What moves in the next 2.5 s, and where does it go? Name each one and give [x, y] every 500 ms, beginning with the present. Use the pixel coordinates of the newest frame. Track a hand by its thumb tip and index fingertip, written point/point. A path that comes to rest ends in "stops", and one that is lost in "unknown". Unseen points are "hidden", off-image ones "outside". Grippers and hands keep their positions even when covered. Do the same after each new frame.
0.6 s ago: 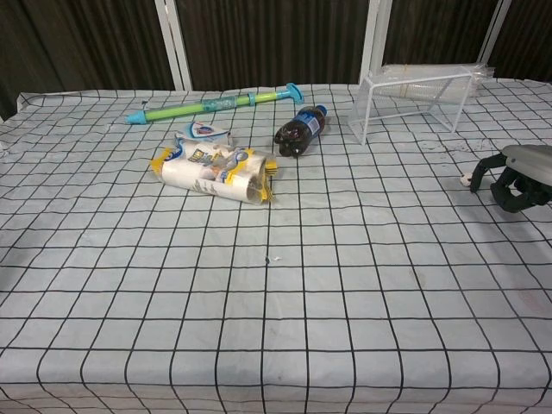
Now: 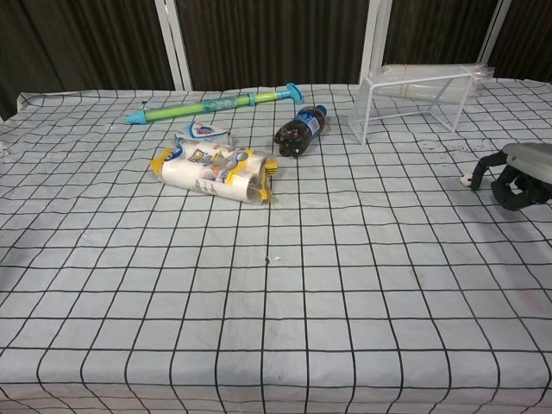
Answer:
small toy soccer ball: [467, 179] [453, 162] [424, 135] [412, 129] stops
robot hand: [494, 185]/[474, 190] [497, 184]/[472, 174] [498, 183]/[467, 151] [502, 183]/[470, 151] [522, 177]/[492, 144] [550, 171]/[542, 140]

